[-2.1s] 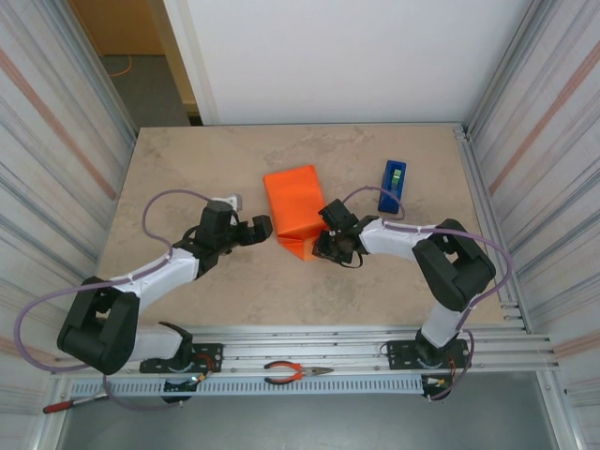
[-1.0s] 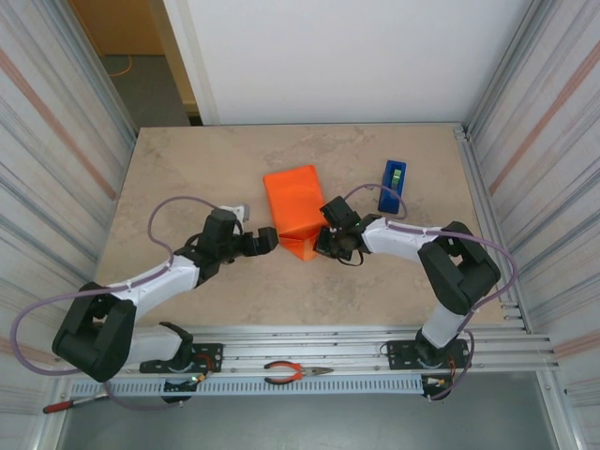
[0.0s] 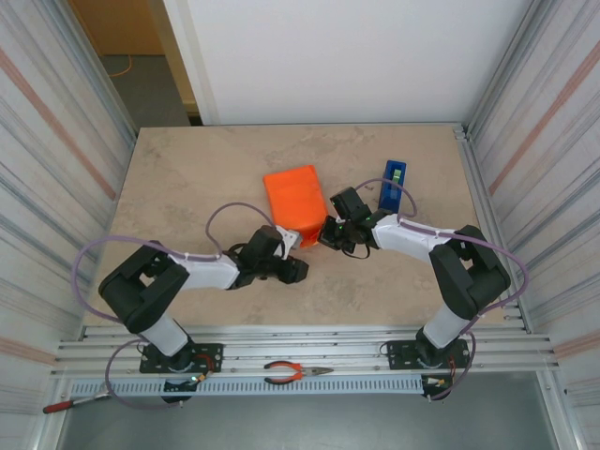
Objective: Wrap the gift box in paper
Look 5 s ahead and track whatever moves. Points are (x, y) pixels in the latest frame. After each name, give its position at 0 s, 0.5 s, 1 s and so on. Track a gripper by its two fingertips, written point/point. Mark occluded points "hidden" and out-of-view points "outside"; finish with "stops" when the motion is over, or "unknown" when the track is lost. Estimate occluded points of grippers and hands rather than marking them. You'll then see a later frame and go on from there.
robot's left gripper: (298, 265)/(308, 269) (302, 244)/(311, 247) (299, 237)/(308, 240) (297, 236)/(307, 238) (276, 204)/(296, 210) (278, 198)/(299, 216) (286, 206)/(302, 231) (285, 204)/(300, 230) (285, 204)/(296, 223) stops
robot's right gripper: (321, 239)/(321, 239) (323, 234)/(334, 240) (330, 247)/(330, 247) (313, 238)/(313, 238) (312, 227)/(312, 228) (311, 224)/(311, 224) (310, 223)/(311, 223) (310, 222)/(310, 223) (310, 223)/(311, 223) (340, 209)/(343, 211) (405, 184)/(411, 194)

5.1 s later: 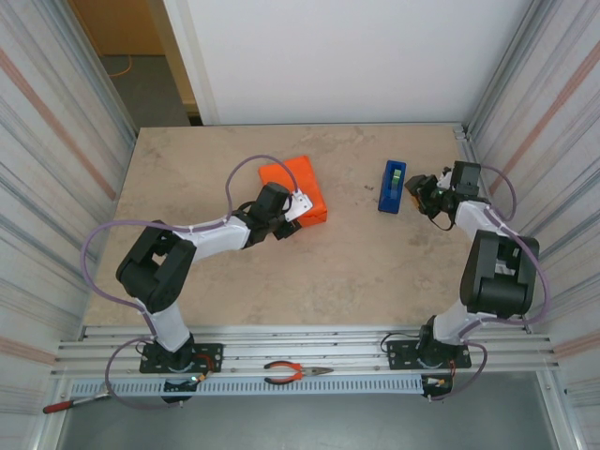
robot's right gripper: (405, 186)/(411, 195) (401, 183)/(405, 190) (396, 185)/(398, 190) (395, 186)/(397, 189) (395, 184)/(395, 185) (396, 189)/(396, 189) (392, 200)/(392, 200) (392, 206)/(393, 206) (390, 207)/(390, 207) (380, 217)/(380, 218) (340, 215)/(340, 215)

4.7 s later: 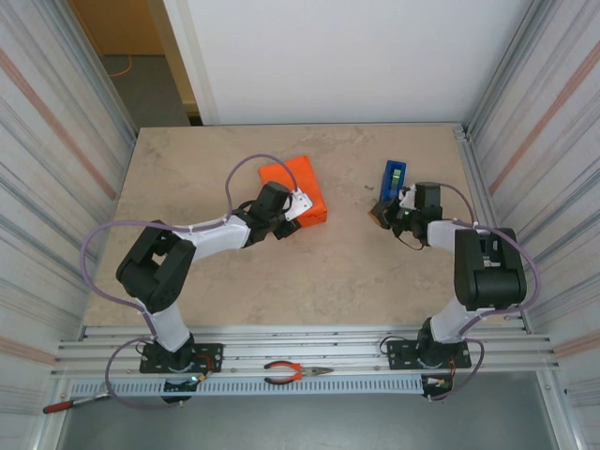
robot's right gripper: (369, 211)/(369, 211) (326, 216)/(326, 216) (311, 219)/(311, 219) (308, 219)/(309, 219) (307, 218)/(307, 218) stops

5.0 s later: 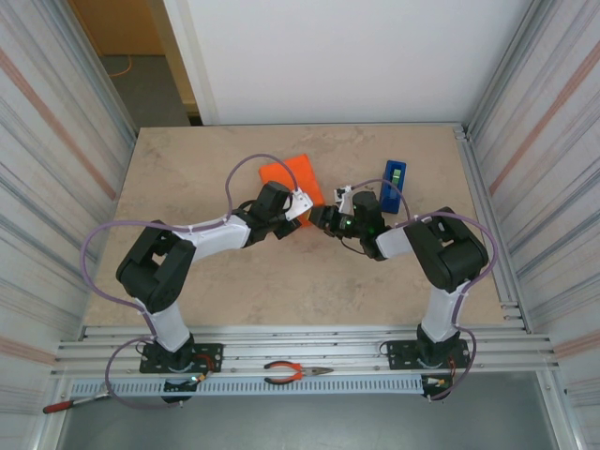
robot's right gripper: (306, 214)/(310, 217) (309, 212)/(313, 215) (308, 213)/(313, 216) (307, 215)/(311, 219) (306, 216)/(311, 221) (306, 216)/(311, 221) (306, 216)/(311, 221) (324, 222)/(330, 227) (310, 212)/(310, 212) (308, 217)/(309, 218) (308, 219)/(308, 219)

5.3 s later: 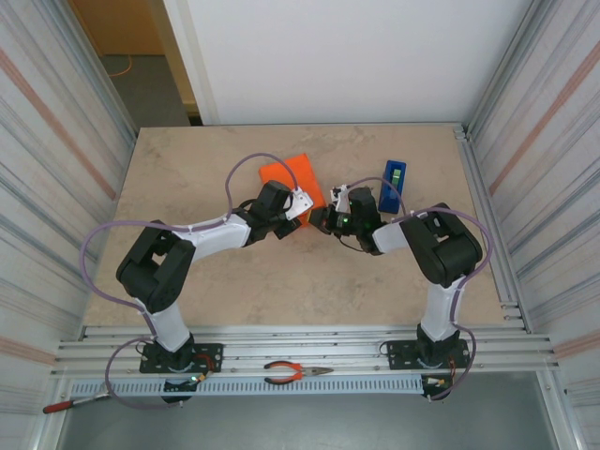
robot's left gripper: (287, 206)/(296, 219) (287, 206)/(296, 219) (287, 206)/(296, 219) (287, 206)/(296, 219) (287, 206)/(296, 219) (284, 204)/(294, 216) (270, 189)/(284, 198) (244, 183)/(261, 185) (245, 189)/(262, 187) (246, 186)/(262, 184) (247, 184)/(264, 182)
robot's right gripper: (306, 216)/(306, 217) (311, 221)/(311, 221) (308, 221)/(308, 221) (310, 226)/(310, 227) (304, 222)/(304, 222) (310, 223)/(311, 223) (308, 205)/(308, 205) (300, 207)/(300, 208) (299, 205)/(299, 205) (286, 210)/(287, 210) (287, 215)/(287, 215)

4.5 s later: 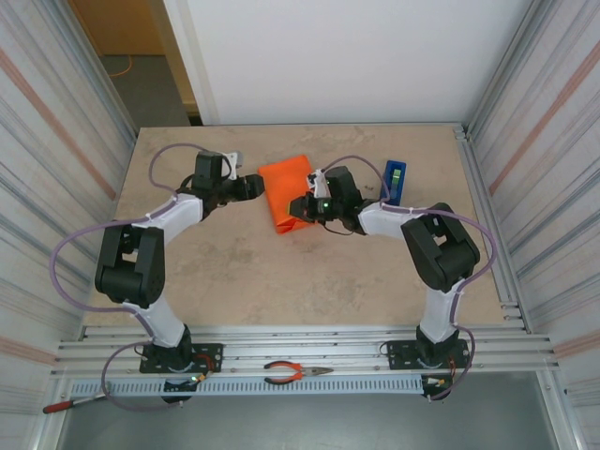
orange paper-wrapped gift box: (293, 193) (293, 193) (293, 193) (293, 193) (296, 194) (299, 193) (304, 205) (309, 218) (310, 220) (310, 220) (309, 215)
robot's left gripper: (246, 186)/(262, 184) (247, 184)/(264, 181) (248, 175)/(264, 171) (252, 177)/(267, 171) (272, 171)/(273, 171) (281, 164)/(281, 164) (287, 194)/(288, 194) (282, 200)/(291, 207) (259, 170)/(283, 176) (269, 174)/(290, 177) (284, 188)/(285, 188)
robot's right gripper: (286, 210)/(287, 210) (287, 215)/(288, 215) (314, 184)/(322, 188) (328, 212)/(338, 217) (335, 214)/(344, 220) (340, 201)/(350, 208) (341, 186)/(351, 193) (332, 179)/(347, 185) (330, 170)/(349, 175) (325, 196)/(346, 197) (335, 192)/(335, 192)

